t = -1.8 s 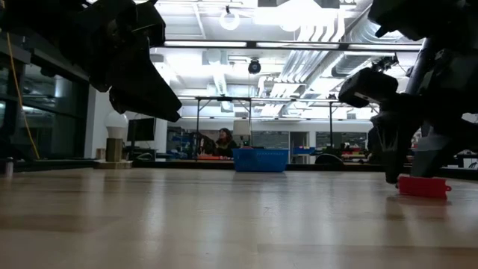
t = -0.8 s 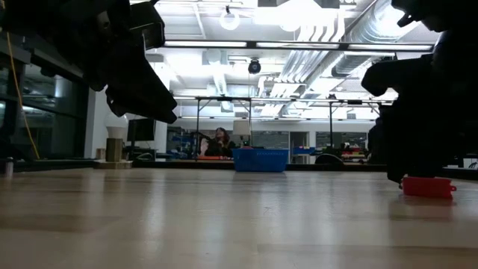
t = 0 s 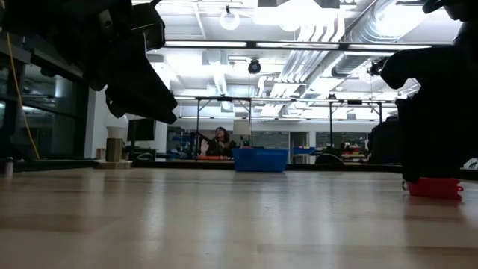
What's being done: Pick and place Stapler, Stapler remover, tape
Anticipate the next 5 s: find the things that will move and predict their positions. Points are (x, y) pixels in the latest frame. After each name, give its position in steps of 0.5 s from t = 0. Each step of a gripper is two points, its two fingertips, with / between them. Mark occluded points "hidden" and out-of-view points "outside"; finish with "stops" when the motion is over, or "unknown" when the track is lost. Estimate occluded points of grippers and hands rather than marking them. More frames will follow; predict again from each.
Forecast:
small red stapler: (435, 188) (439, 188) (435, 185) (354, 141) (277, 93) (248, 65) (243, 55) (240, 61) (229, 57) stops
robot's left gripper: (174, 119)/(174, 106) (174, 119)/(174, 105) (174, 119)/(174, 105) (181, 114)/(183, 103) (212, 64)/(214, 60) (226, 59)/(229, 61) (231, 54)/(234, 56) stops
robot's right gripper: (436, 192)/(421, 182) (443, 194)/(432, 186) (442, 192)/(427, 185) (367, 162)/(354, 152) (275, 101)/(272, 94) (246, 65)/(245, 62) (242, 59)/(241, 58) (240, 64)/(239, 64) (227, 60)/(227, 60) (228, 65)/(228, 65) (228, 64)/(228, 64)

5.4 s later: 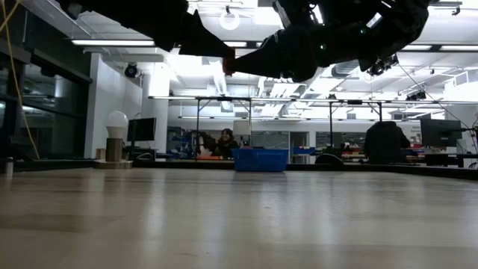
small red stapler: (229, 61) (223, 69) (157, 54) hidden hidden hidden hidden hidden hidden hidden hidden
robot's left gripper: (232, 53)/(233, 54) (226, 61)/(227, 62) (168, 47)/(167, 45) outside outside outside outside (34, 58)/(35, 49) (160, 72)/(161, 64) (169, 75)/(167, 69) (143, 71)/(140, 63)
robot's right gripper: (228, 64)/(228, 64) (238, 84)/(239, 82) (264, 105)/(261, 102) (264, 105)/(260, 102) (264, 105)/(260, 102) (266, 105)/(261, 104) (267, 110)/(262, 105) (275, 116)/(270, 112) (297, 91)/(293, 94) (315, 88)/(312, 95) (325, 72)/(322, 81)

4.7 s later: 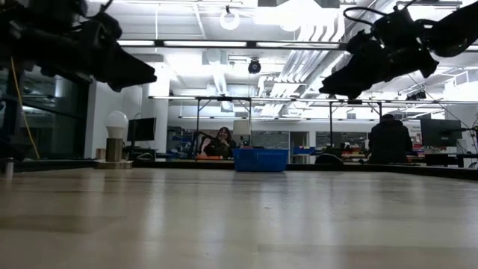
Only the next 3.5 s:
robot's left gripper: (158, 77)/(156, 70) (139, 70)/(135, 62) (135, 72)/(133, 64) (130, 74)/(130, 67) (119, 76)/(120, 69) (116, 75)/(116, 67) (117, 72)/(117, 63) (117, 71)/(117, 62)
robot's right gripper: (321, 84)/(318, 92) (328, 72)/(325, 81) (340, 71)/(337, 82) (347, 73)/(345, 83) (361, 78)/(359, 88) (365, 82)/(361, 92) stops

